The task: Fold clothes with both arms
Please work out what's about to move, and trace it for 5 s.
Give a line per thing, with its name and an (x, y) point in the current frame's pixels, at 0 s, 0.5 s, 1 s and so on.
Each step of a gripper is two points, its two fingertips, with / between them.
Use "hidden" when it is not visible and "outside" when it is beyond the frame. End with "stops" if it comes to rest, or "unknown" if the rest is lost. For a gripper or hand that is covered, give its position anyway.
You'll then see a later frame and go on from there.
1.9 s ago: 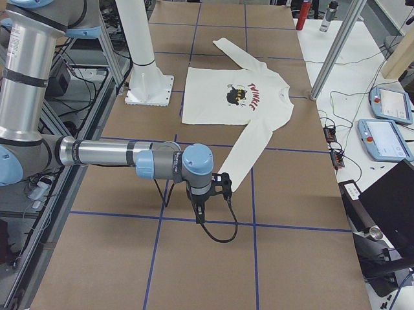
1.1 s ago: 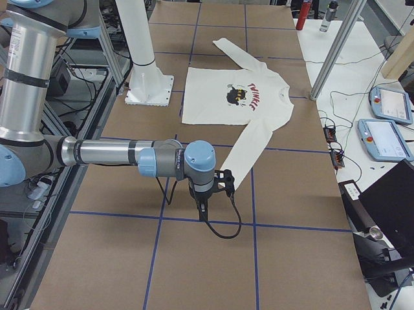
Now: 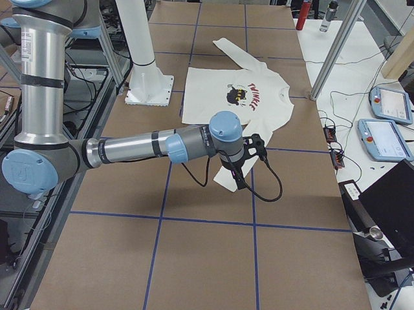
robot's right gripper: (232, 164)/(240, 185) (233, 164)/(235, 185) (232, 177)/(232, 192) (231, 182)/(232, 194) (238, 180)/(239, 191) (237, 182)/(238, 193) (236, 184)/(237, 193) (235, 184)/(236, 194) (234, 185)/(235, 192) (237, 180)/(237, 180) (246, 147)/(246, 147)

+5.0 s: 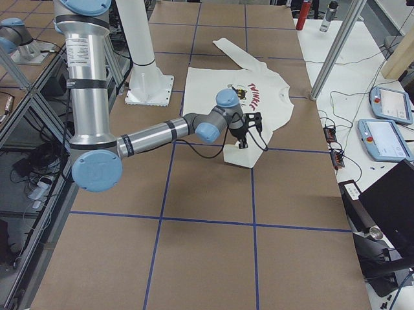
cream long-sleeve shirt with cat print: (242, 101) (241, 97) (240, 95) (239, 93) stops
robot's left gripper: outside outside outside outside outside outside outside (245, 5)/(239, 10) (233, 21)/(228, 26) (223, 32)/(218, 38) (219, 38)/(214, 43)
robot's right gripper: (246, 146)/(246, 146) (264, 100)/(264, 100) (272, 67)/(272, 68) (262, 63)/(262, 63) (258, 55)/(258, 56) (258, 44)/(257, 52) (268, 41)/(267, 50) (274, 62)/(277, 72) (268, 96)/(277, 109) (258, 114)/(267, 129) (256, 115)/(265, 130)

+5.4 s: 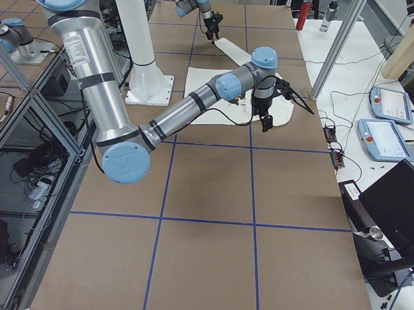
robot's left gripper: (218, 39)/(213, 44) (217, 40)/(214, 44) (216, 42)/(216, 42) (230, 39)/(230, 39) (251, 40)/(251, 40) (268, 52)/(268, 52) (263, 80)/(263, 80) (251, 95)/(251, 95) (247, 98)/(245, 101) (250, 89)/(245, 96) (254, 63)/(248, 70)
robot's right gripper: (256, 116)/(265, 131) (256, 116)/(265, 131) (256, 117)/(264, 132) (253, 124)/(261, 139) (253, 125)/(261, 141) (254, 125)/(262, 141) (255, 125)/(263, 141) (256, 126)/(263, 142) (256, 125)/(263, 141) (258, 118)/(266, 134) (257, 105)/(265, 118)

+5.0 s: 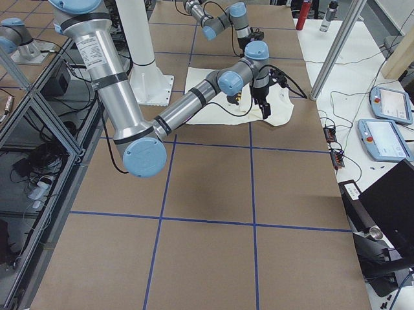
robot's left gripper: (254, 63)/(248, 70) (251, 39)/(244, 46) (249, 34)/(242, 40) (248, 34)/(241, 41) (247, 32)/(240, 38) (246, 31)/(239, 37) (245, 31)/(239, 37) (245, 34)/(239, 40) (245, 35)/(239, 41) (240, 38)/(236, 44) (225, 43)/(224, 47)
robot's right gripper: (257, 105)/(265, 118) (253, 94)/(258, 105) (257, 90)/(258, 99) (258, 92)/(259, 100) (254, 95)/(256, 102) (250, 101)/(252, 106) (254, 104)/(255, 106) (261, 105)/(261, 105) (262, 108)/(266, 111) (252, 96)/(257, 105) (228, 91)/(227, 105)

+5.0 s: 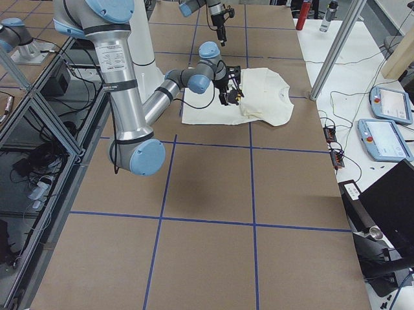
robot's left gripper: (225, 43)/(223, 47) (206, 52)/(208, 55) (197, 61)/(198, 63) (192, 65)/(193, 68) (191, 66)/(192, 69) (190, 67)/(191, 70) stops
robot's right gripper: (227, 91)/(227, 105) (210, 96)/(205, 109) (206, 98)/(200, 109) stops

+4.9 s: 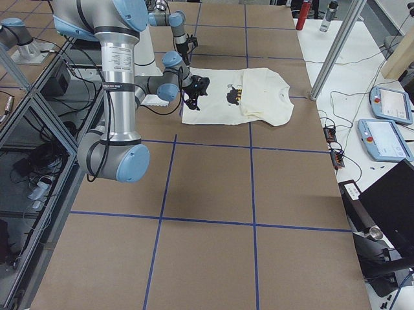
cream long-sleeve shirt with cat print: (237, 96) (237, 96) (237, 96) (237, 96) (237, 96) (237, 96) (237, 96) (237, 96) (236, 95) (231, 92) (228, 90)
robot's left gripper: (188, 69)/(189, 71) (189, 69)/(189, 70) (190, 69)/(190, 70) (190, 69)/(190, 70) (192, 68)/(192, 68) (194, 66)/(194, 66) (195, 65)/(195, 65) (196, 65)/(196, 65) (196, 65)/(196, 65) (194, 61)/(194, 61) (183, 40)/(183, 40)
robot's right gripper: (206, 96)/(199, 110) (206, 96)/(199, 110) (206, 96)/(199, 110) (205, 97)/(198, 110) (197, 104)/(191, 114) (189, 112)/(184, 120) (185, 118)/(181, 124) (185, 119)/(182, 124) (184, 123)/(184, 123) (185, 110)/(185, 110) (174, 84)/(174, 84)

